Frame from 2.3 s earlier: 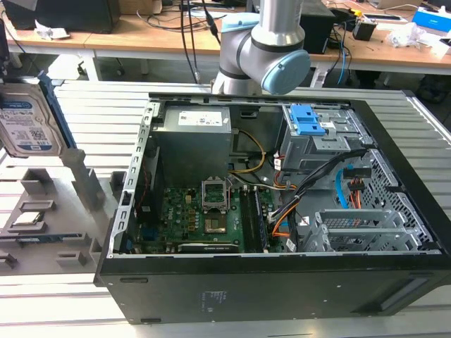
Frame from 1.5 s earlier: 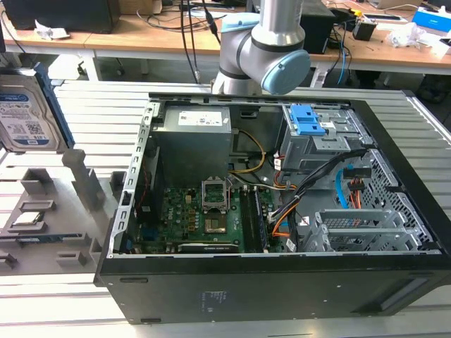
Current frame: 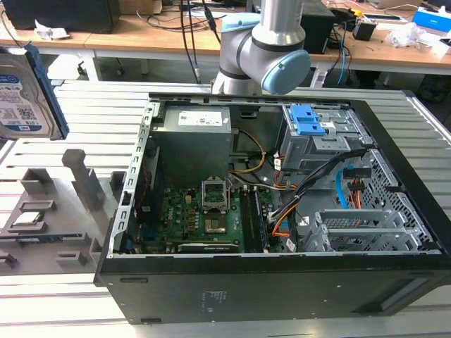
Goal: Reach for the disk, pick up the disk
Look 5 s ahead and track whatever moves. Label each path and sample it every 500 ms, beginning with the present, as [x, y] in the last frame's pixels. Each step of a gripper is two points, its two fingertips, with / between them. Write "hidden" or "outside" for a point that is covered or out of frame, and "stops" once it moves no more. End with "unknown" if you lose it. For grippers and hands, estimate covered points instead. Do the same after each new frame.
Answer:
hard disk in blue caddy: [19, 94] [16, 88] [12, 80] [9, 71] [6, 67] [5, 64] [3, 60] [1, 57] [15, 57] [30, 57] [50, 58]

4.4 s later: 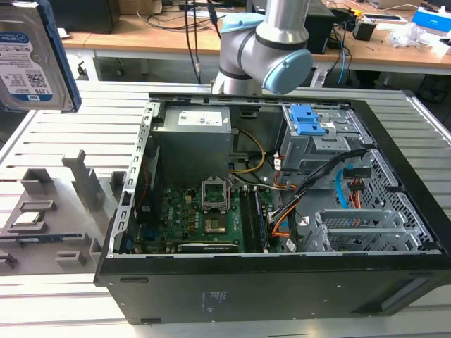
hard disk in blue caddy: [26, 57] [46, 57] [63, 58] [76, 58] [92, 59] [109, 59] [125, 59] [142, 59] [159, 59] [176, 60] [194, 60]
black two-finger gripper: outside outside [32, 40]/[37, 33] [47, 41]/[52, 34] [65, 41]/[70, 34] [84, 42]/[88, 35] [103, 42]/[106, 35] [122, 43]/[125, 36] [139, 44]/[142, 37] [157, 44]/[158, 37] [175, 45]/[176, 38]

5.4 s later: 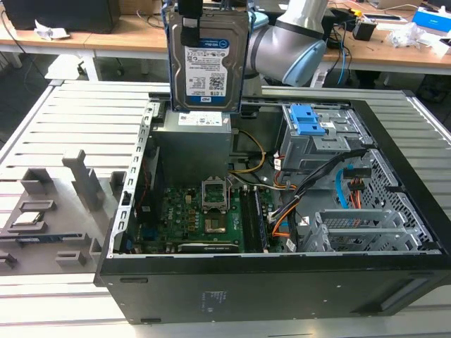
hard disk in blue caddy: [209, 60] [222, 60] [237, 61] [252, 61] [268, 61] [284, 61] [297, 62] [309, 62] [311, 62] stops
black two-finger gripper: [190, 45]/[191, 38] [204, 45]/[205, 38] [220, 46]/[220, 39] [236, 46]/[235, 39] [253, 47]/[252, 40] [271, 48]/[269, 41] [286, 48]/[283, 41] [299, 49]/[296, 42] [301, 49]/[298, 42] stops

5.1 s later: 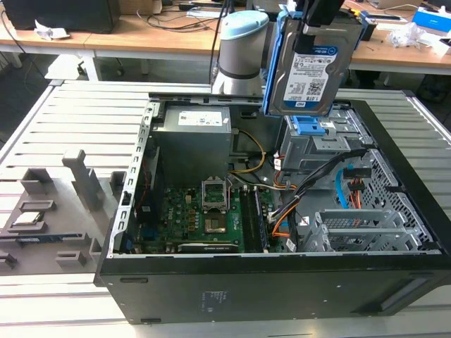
hard disk in blue caddy: [313, 64] [314, 67] [316, 69] [318, 72] [319, 74] [320, 76] [321, 78] [322, 81] [323, 83] [324, 85] [326, 88]
black two-finger gripper: [303, 51]/[300, 44] [304, 54]/[302, 47] [306, 57]/[303, 49] [307, 59]/[304, 52] [308, 61]/[305, 54] [309, 63]/[306, 56] [310, 65]/[307, 58] [312, 68]/[308, 61] [313, 70]/[310, 63] [315, 72]/[311, 65] [316, 75]/[312, 67]

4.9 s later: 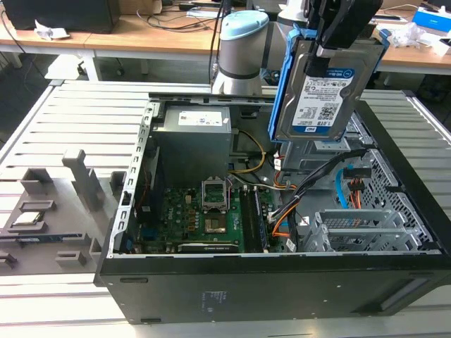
hard disk in blue caddy: [326, 87] [327, 90] [329, 92] [330, 94] [332, 97] [333, 100] [332, 103] [328, 106] [324, 109] [319, 110] [320, 115]
black two-finger gripper: [316, 75]/[312, 67] [317, 77]/[314, 69] [319, 80]/[315, 71] [320, 82]/[317, 74] [322, 85]/[318, 77] [323, 88]/[319, 79] [321, 91]/[317, 82] [316, 94]/[313, 85] [311, 98]/[308, 88] [305, 99]/[302, 90] [306, 105]/[303, 95]

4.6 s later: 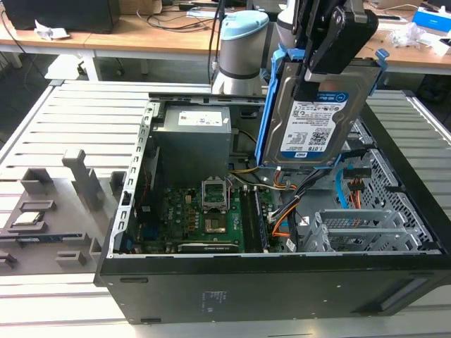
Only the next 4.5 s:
hard disk in blue caddy: [319, 111] [321, 117] [323, 123] [326, 129] [329, 135] [332, 141] [335, 147] [338, 153] [341, 158] [345, 165]
black two-finger gripper: [304, 99]/[301, 90] [307, 106]/[303, 96] [309, 112]/[305, 102] [311, 119]/[307, 108] [314, 125]/[310, 115] [317, 132]/[313, 121] [320, 139]/[315, 128] [322, 145]/[318, 134] [325, 152]/[320, 140] [328, 160]/[323, 147]

